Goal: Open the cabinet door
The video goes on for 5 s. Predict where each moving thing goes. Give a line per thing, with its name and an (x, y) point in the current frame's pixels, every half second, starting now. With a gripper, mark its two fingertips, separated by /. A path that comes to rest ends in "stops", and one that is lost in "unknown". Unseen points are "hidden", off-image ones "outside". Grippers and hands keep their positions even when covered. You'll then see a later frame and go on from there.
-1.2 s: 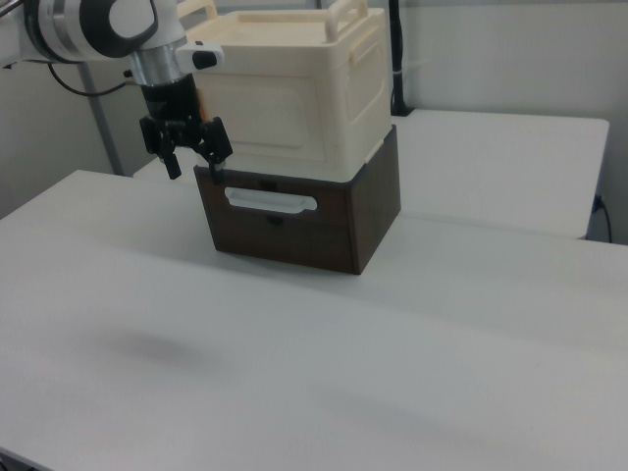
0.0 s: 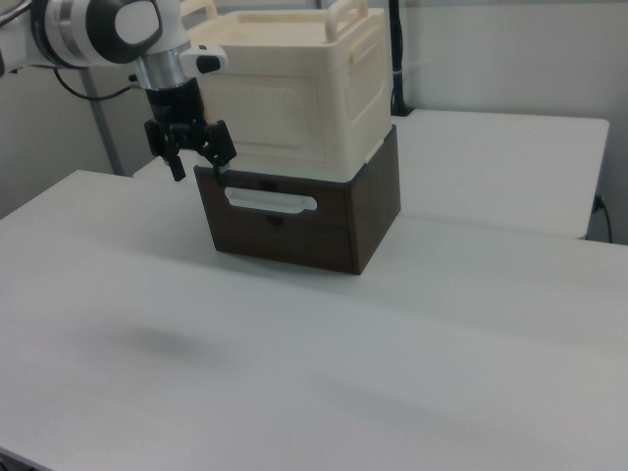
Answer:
cream cabinet door with orange handle: (257, 118) (257, 118) (257, 118) (257, 118) (257, 118) (257, 118) (257, 118) (257, 118) (256, 120) (252, 125) (249, 129)
gripper: (223, 185)/(183, 180) (233, 155)/(193, 152) (218, 122)/(178, 120) (216, 105)/(178, 102) (208, 108)/(179, 106) (207, 106)/(178, 106) (207, 103)/(181, 104) (203, 105)/(192, 105) (198, 114)/(191, 114) (193, 137)/(172, 137) (177, 121)/(133, 123)

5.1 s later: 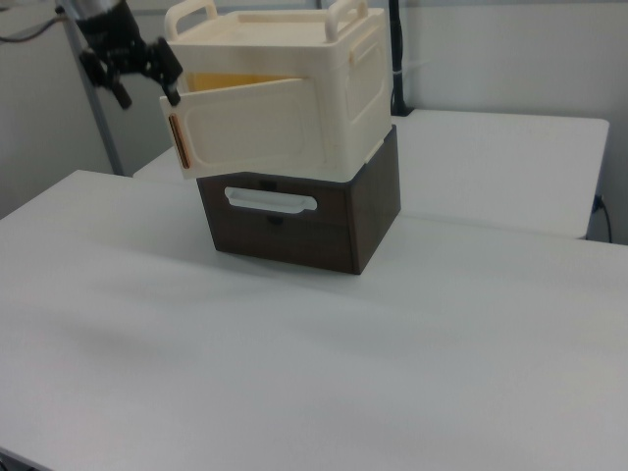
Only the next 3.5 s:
cream cabinet door with orange handle: (248, 130) (248, 133) (248, 136) (260, 143) (290, 155) (281, 155) (269, 153) (280, 154)
gripper: (176, 105)/(132, 108) (184, 72)/(140, 76) (192, 100)/(151, 103) (231, 127)/(184, 134) (224, 157)/(177, 161) (225, 180)/(180, 180) (231, 186)/(188, 183) (226, 187)/(184, 183)

